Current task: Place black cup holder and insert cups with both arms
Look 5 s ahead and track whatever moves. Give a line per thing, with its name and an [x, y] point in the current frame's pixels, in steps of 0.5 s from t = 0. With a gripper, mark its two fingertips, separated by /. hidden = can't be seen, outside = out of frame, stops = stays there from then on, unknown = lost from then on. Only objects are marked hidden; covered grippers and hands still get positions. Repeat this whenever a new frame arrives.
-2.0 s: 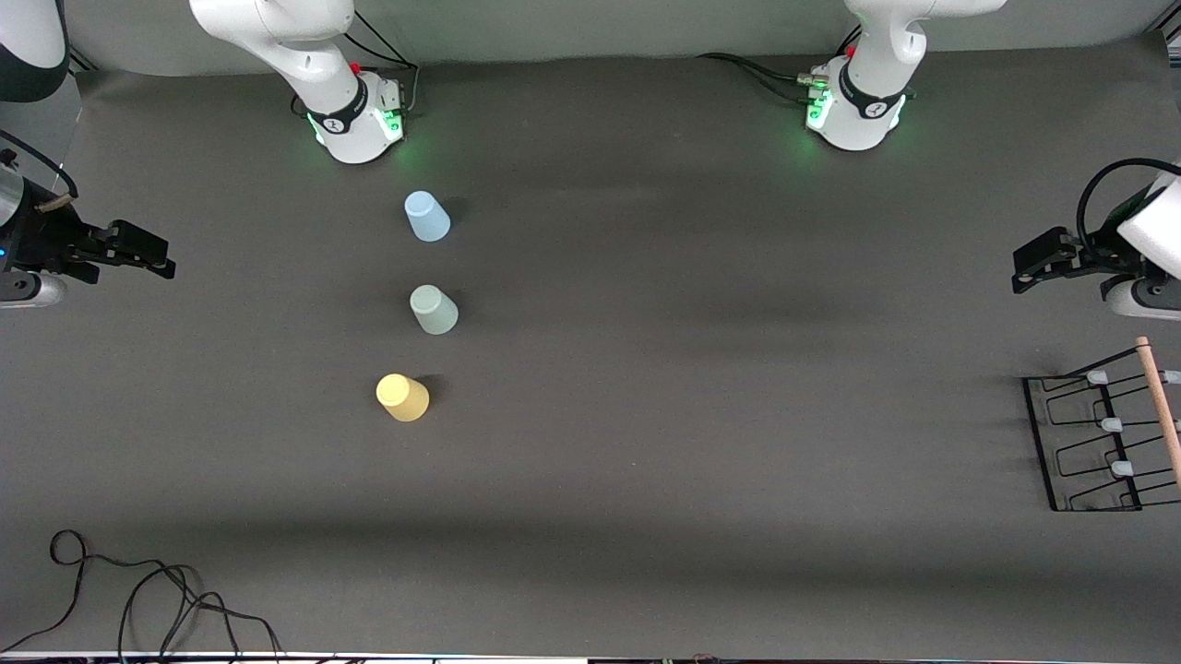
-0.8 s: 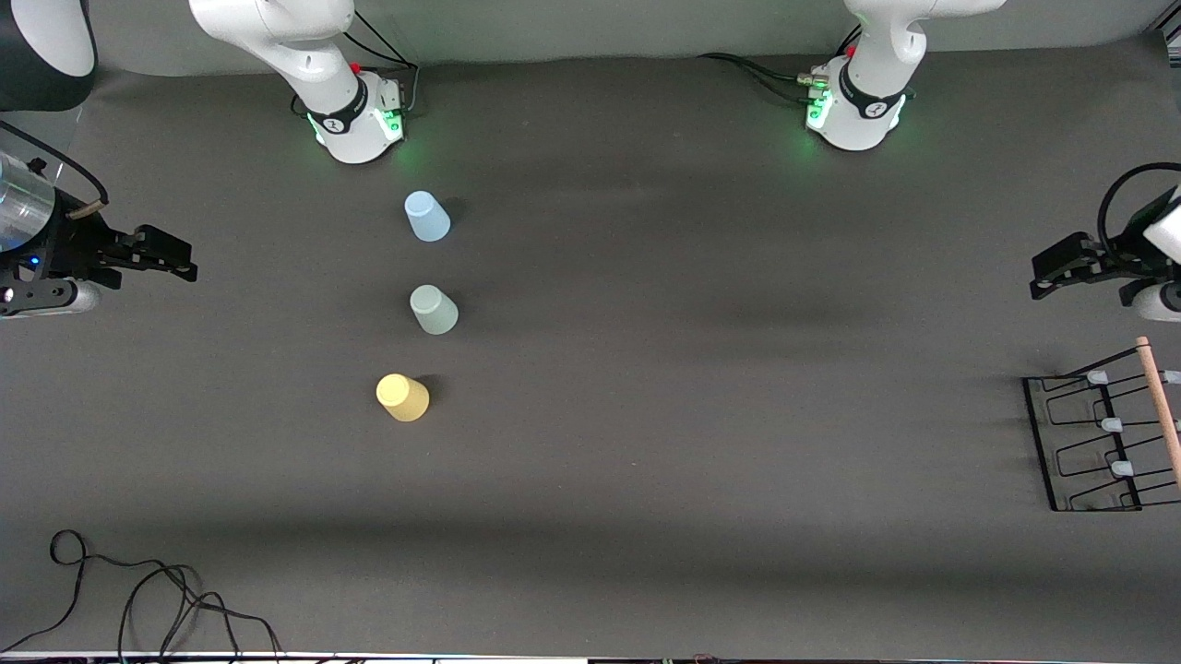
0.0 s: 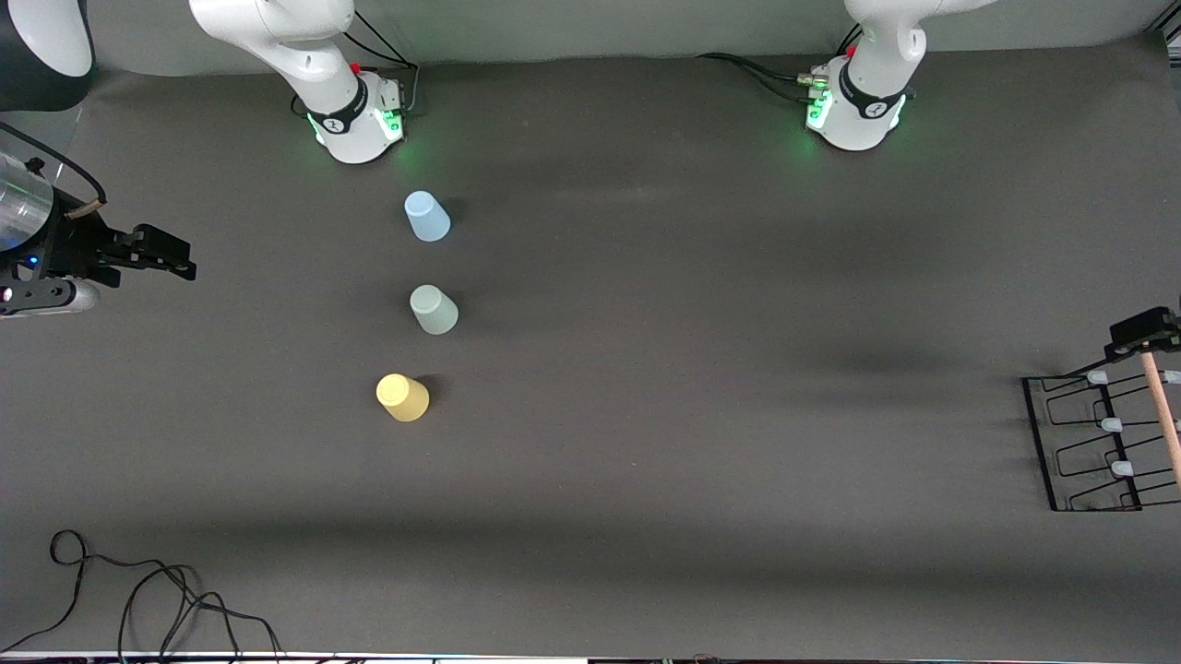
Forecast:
black wire cup holder with wooden handle: [1115, 435] [1115, 435] [1115, 435] [1115, 435] [1115, 435] [1122, 429] [1069, 440] [963, 442] [844, 410] [744, 367] [696, 350]
robot's left gripper: [1111, 354]/outside [1141, 388]/outside [1159, 395]/outside [1144, 421]/outside [1144, 427]/outside [1158, 421]/[1170, 421] [1112, 440]/[1124, 442] [990, 437]/[1002, 438] [853, 390]/[864, 389] [754, 348]/[764, 347] [694, 330]/[704, 329]

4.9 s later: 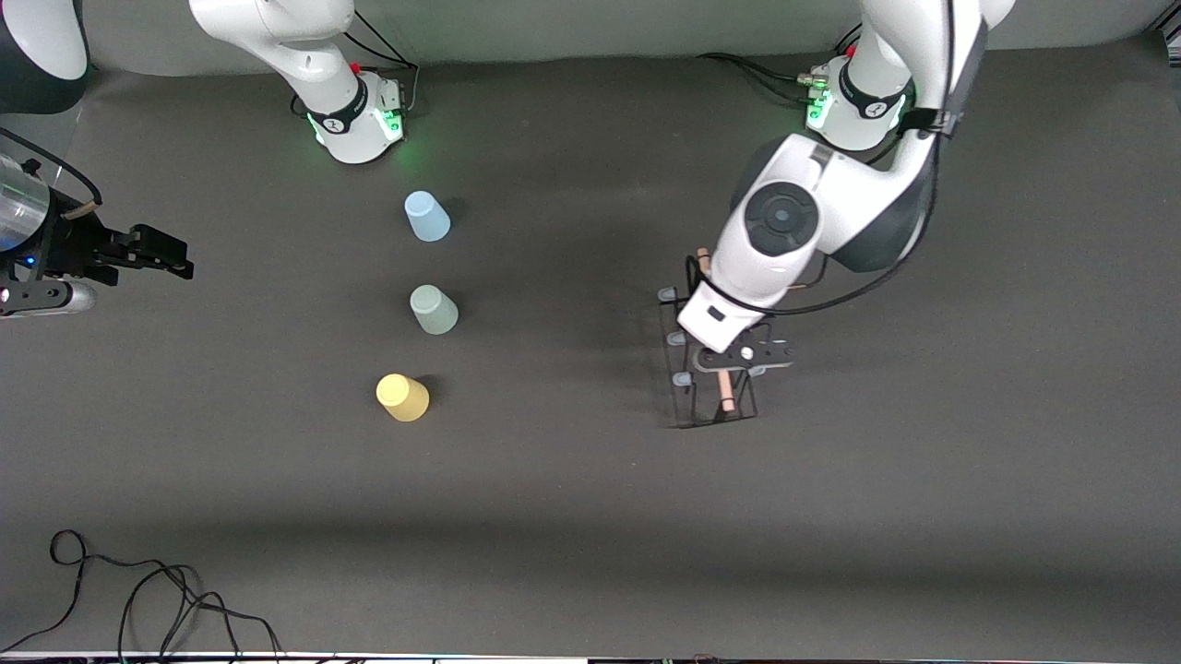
black wire cup holder with wooden handle: [709, 352] [666, 343] [654, 338] [642, 334] [633, 330] stops
robot's left gripper: [710, 333]/[719, 333] [660, 321]/[669, 320] [636, 307]/[646, 306] [627, 310]/[636, 309] [615, 310]/[650, 309] [640, 308]/[700, 304] [820, 362]/[887, 359] [927, 341]/[1001, 344] [972, 320]/[1048, 322] [1009, 321]/[1086, 321] [1029, 281]/[1112, 282]
robot's right gripper: [119, 278]/[188, 273] [147, 274]/[214, 273] [221, 272]/[283, 277] [307, 286]/[358, 294] [350, 287]/[399, 296] [393, 305]/[439, 315] [398, 312]/[443, 322] [398, 304]/[442, 315] [405, 302]/[449, 311] [413, 306]/[444, 312] [405, 296]/[439, 306]

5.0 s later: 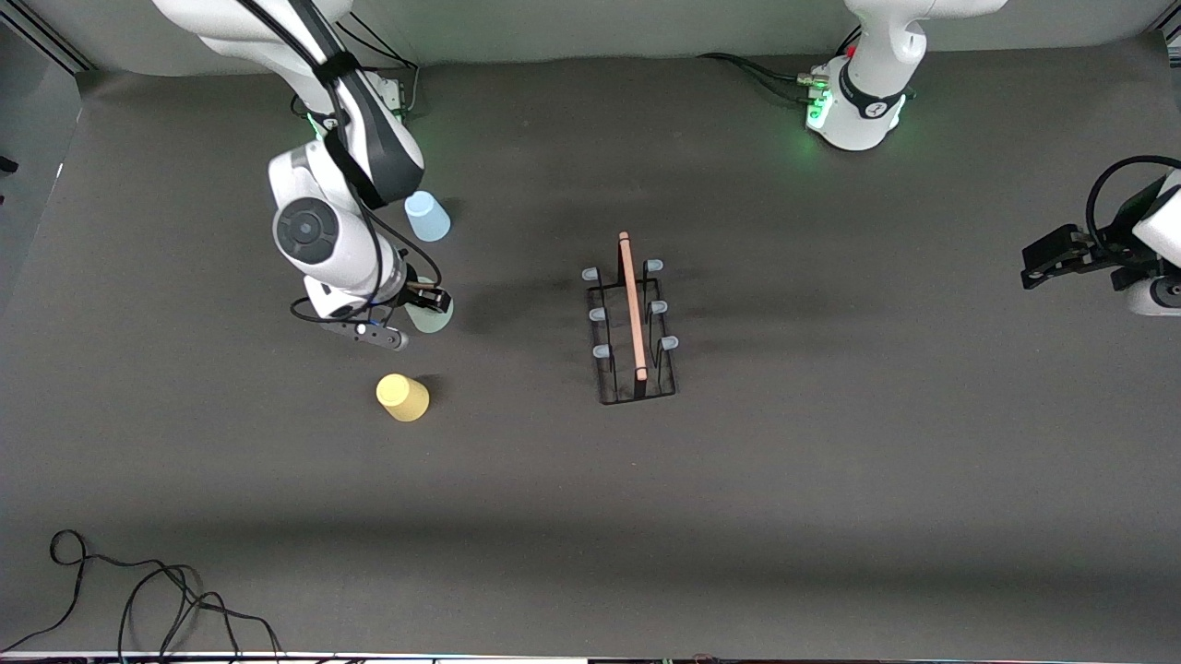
pale green cup: [426, 306] [495, 294] [543, 288] [565, 290] [587, 291] stops
robot's right gripper: [405, 296]/[439, 306] [449, 283]/[480, 301] [557, 259]/[587, 277] [570, 257]/[599, 276] [574, 260]/[607, 281] [568, 259]/[610, 285] [513, 291]/[560, 315] [410, 353]/[460, 369] [356, 394]/[404, 407] [377, 394]/[423, 405] [378, 394]/[422, 405]

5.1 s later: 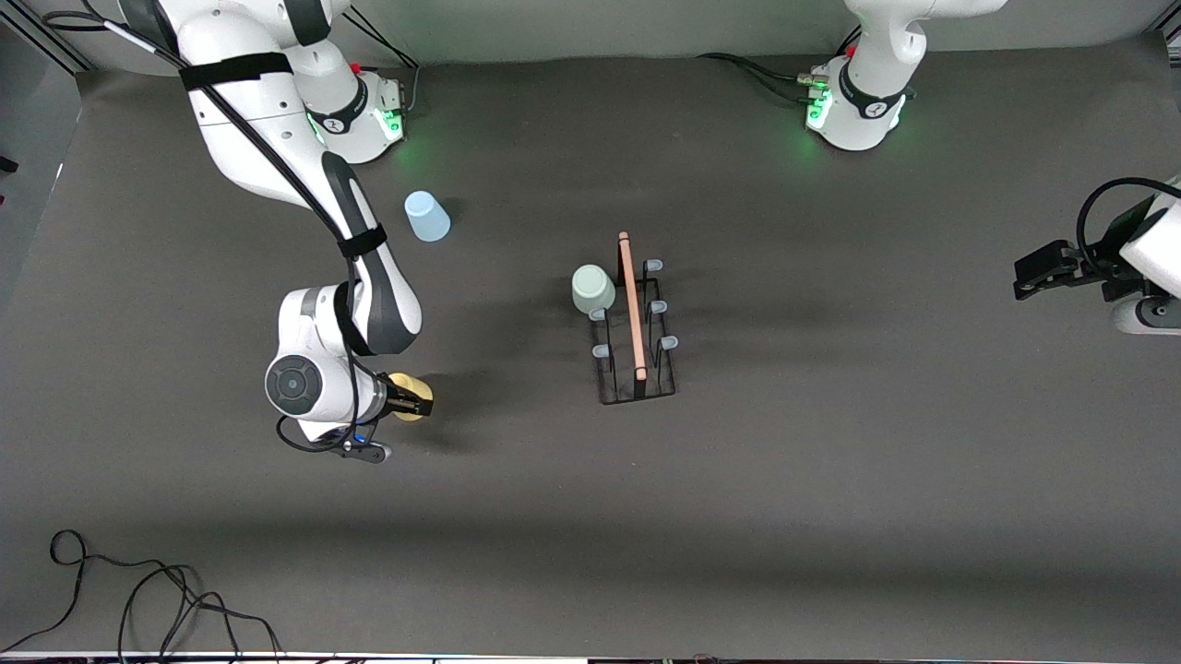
yellow cup: [406, 397] [401, 395] [456, 384] [520, 371] [583, 359] [599, 361] stops
robot's right gripper: [380, 395]/[421, 405] [380, 396]/[414, 403] [400, 387]/[436, 401] [509, 343]/[544, 361] [564, 351]/[597, 370] [580, 354]/[612, 372] [575, 349]/[619, 374] [558, 354]/[605, 379] [394, 328]/[452, 348] [185, 315]/[250, 323] [90, 309]/[157, 312]

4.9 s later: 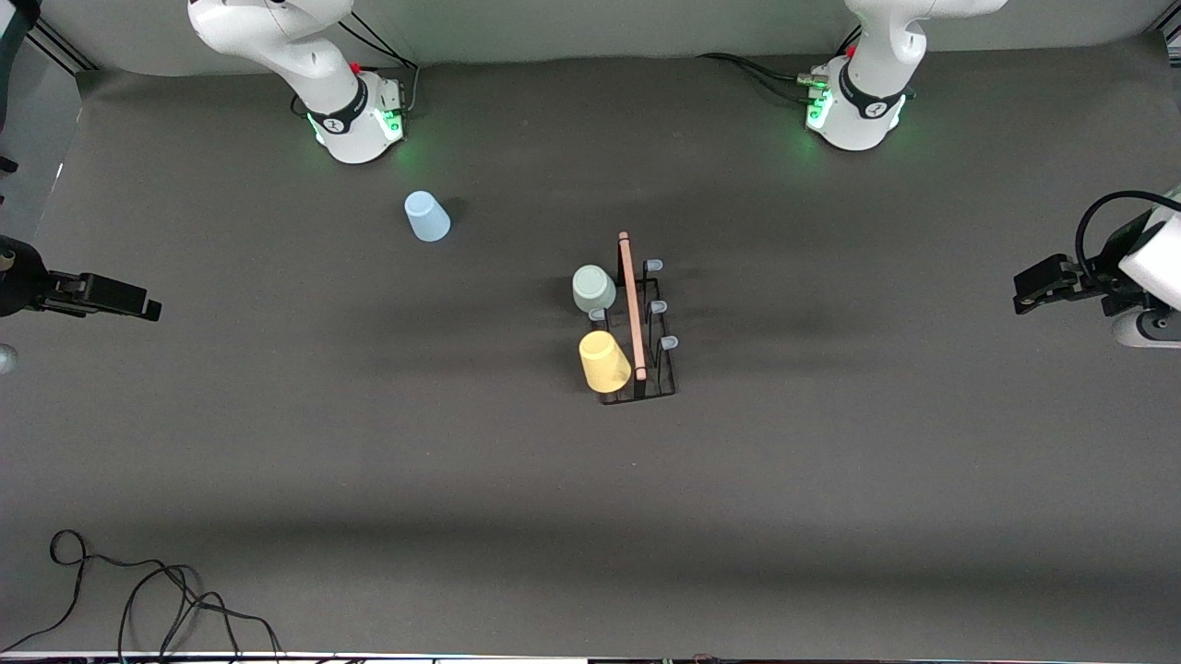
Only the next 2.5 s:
robot's right gripper: [90, 309]/[156, 313] [93, 309]/[161, 312] [94, 308]/[165, 311] [78, 298]/[146, 301] [87, 285]/[155, 286] [83, 296]/[160, 293]

